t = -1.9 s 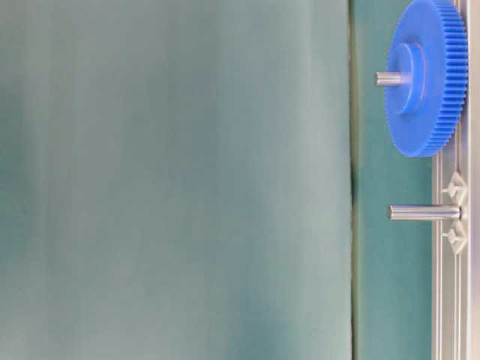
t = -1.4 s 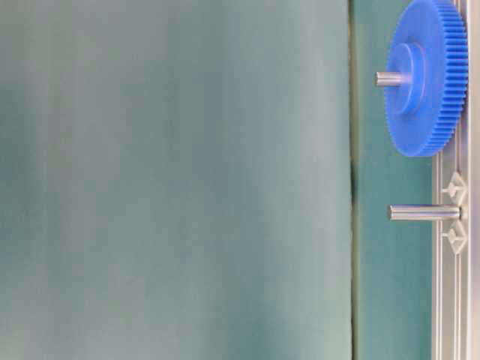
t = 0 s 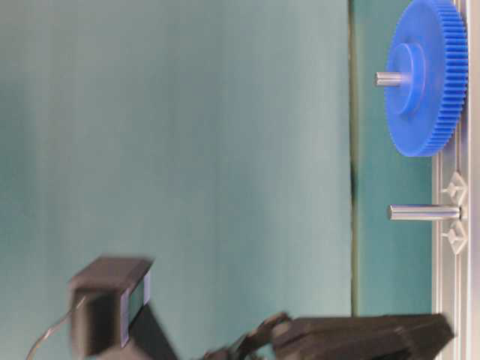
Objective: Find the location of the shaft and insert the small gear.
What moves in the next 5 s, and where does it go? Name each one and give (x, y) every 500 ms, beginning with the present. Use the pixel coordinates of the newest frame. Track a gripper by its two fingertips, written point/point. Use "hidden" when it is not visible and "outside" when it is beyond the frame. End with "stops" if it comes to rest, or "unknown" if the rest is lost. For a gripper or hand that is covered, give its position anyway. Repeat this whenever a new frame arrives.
robot's left gripper: (431, 320)/(435, 323) outside outside outside outside outside outside outside outside outside (414, 258)/(458, 291)

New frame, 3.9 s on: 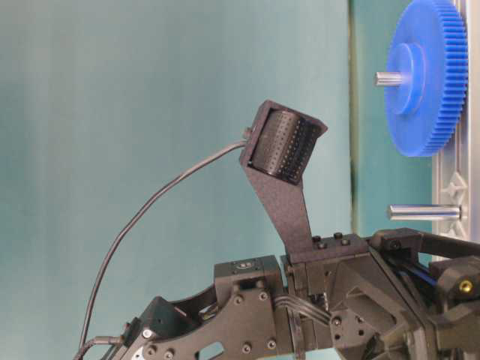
small blue gear: hidden hidden hidden (407, 248) (351, 210) (354, 210) (364, 207) (379, 205) (384, 211) stops
robot's left gripper: outside outside (427, 257)/(474, 286) (349, 229)/(379, 259) (303, 196)/(323, 214) (302, 198)/(321, 214) (332, 198)/(355, 211) (340, 200)/(363, 210) (351, 210)/(376, 221) (349, 193)/(373, 201) (352, 212)/(377, 223)

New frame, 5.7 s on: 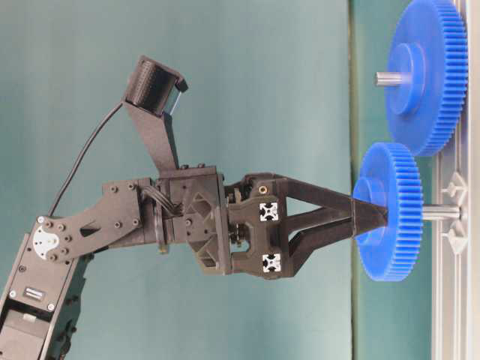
small blue gear: (389, 211) (441, 213) stops
robot's left gripper: (347, 194)/(372, 204) (329, 177)/(356, 186) (331, 182)/(359, 192) (308, 190)/(330, 199) (262, 203)/(275, 215) (261, 207)/(275, 221) stops

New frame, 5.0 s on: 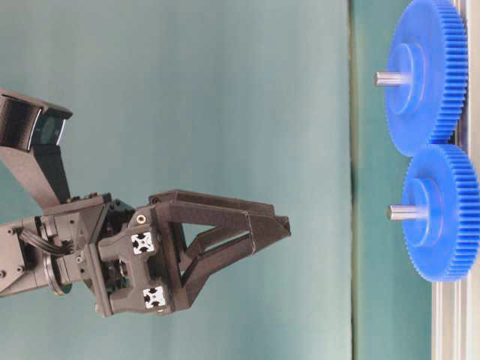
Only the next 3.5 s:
robot's left gripper: (262, 207)/(275, 221) (262, 207)/(275, 222) (265, 206)/(279, 221) (270, 203)/(285, 217) (268, 205)/(281, 211) (266, 203)/(279, 210) (265, 201)/(279, 211) (267, 209)/(281, 220)

